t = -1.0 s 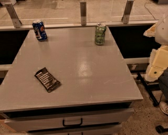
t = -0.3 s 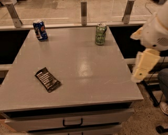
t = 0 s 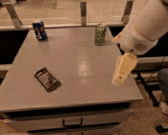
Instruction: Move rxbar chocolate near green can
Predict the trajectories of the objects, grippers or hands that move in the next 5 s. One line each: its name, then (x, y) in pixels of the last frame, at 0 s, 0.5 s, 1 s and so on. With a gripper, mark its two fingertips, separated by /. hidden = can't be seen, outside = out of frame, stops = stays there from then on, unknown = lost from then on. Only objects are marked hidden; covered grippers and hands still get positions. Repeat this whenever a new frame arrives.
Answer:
black rxbar chocolate bar: (48, 80) (48, 80) (48, 80) (48, 80) (48, 80) (48, 80) (48, 80) (48, 80) (48, 80) (51, 76) (60, 68)
robot gripper with yellow fingers: (115, 84)/(112, 40) (96, 88)/(95, 45) (94, 88)/(94, 44) (76, 89)/(83, 48) (56, 90)/(68, 54) (42, 90)/(57, 58) (39, 89)/(55, 62) (36, 89)/(54, 66) (36, 88)/(53, 69) (43, 80)/(54, 72) (52, 73)/(64, 64)

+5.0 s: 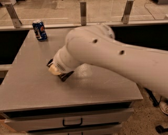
black rxbar chocolate bar: (60, 68) (75, 54) (77, 52) (84, 49) (94, 44) (101, 43) (106, 44) (108, 44) (109, 47) (107, 53) (107, 53)
robot gripper with yellow fingers: (52, 73)/(64, 64) (67, 58)/(78, 49) (70, 56)/(81, 47) (77, 53)/(87, 44) (87, 48)/(96, 39) (95, 45)/(103, 37) (101, 46)/(108, 39) (102, 47)/(110, 39) (101, 49)/(110, 39) (101, 51)/(114, 34) (102, 50)/(125, 22)

